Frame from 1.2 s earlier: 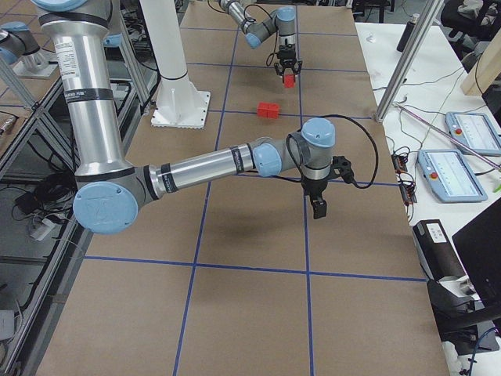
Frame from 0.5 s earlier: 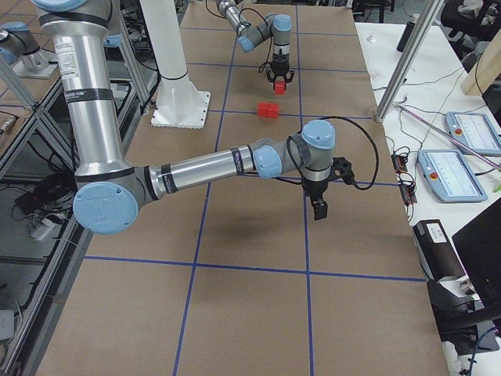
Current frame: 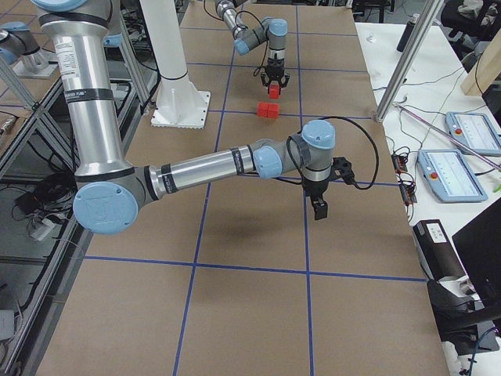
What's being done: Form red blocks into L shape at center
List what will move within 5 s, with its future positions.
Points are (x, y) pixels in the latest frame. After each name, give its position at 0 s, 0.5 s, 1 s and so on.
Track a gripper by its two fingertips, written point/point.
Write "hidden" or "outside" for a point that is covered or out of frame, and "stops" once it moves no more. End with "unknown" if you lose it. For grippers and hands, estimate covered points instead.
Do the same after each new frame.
red block: (274, 92) (274, 95) (273, 97) (274, 99) (274, 101) stops
robot's left gripper: (279, 96)/(269, 95) (277, 98)/(267, 97) (278, 101)/(268, 100) (278, 102)/(268, 101) (279, 102)/(267, 101) (279, 101)/(267, 100) (295, 86)/(278, 87) (315, 58)/(299, 61) (318, 33)/(306, 38) (310, 7)/(303, 14) outside/(290, 2)
robot's right gripper: (309, 197)/(318, 218) (309, 197)/(318, 218) (309, 197)/(318, 219) (309, 198)/(318, 220) (309, 199)/(318, 220) (309, 199)/(318, 220) (309, 199)/(318, 220) (308, 201)/(317, 223) (301, 217)/(308, 241) (278, 245)/(281, 271) (265, 257)/(265, 285)

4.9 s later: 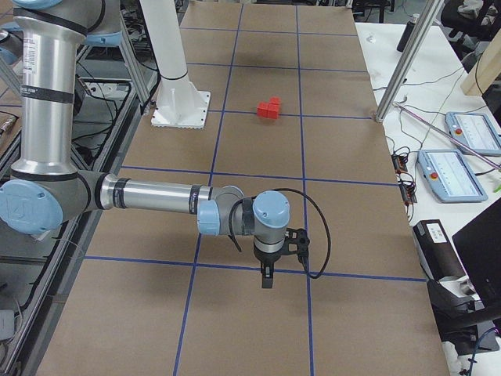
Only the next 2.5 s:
robot's left gripper: outside/(294, 4) outside/(280, 0) outside stops

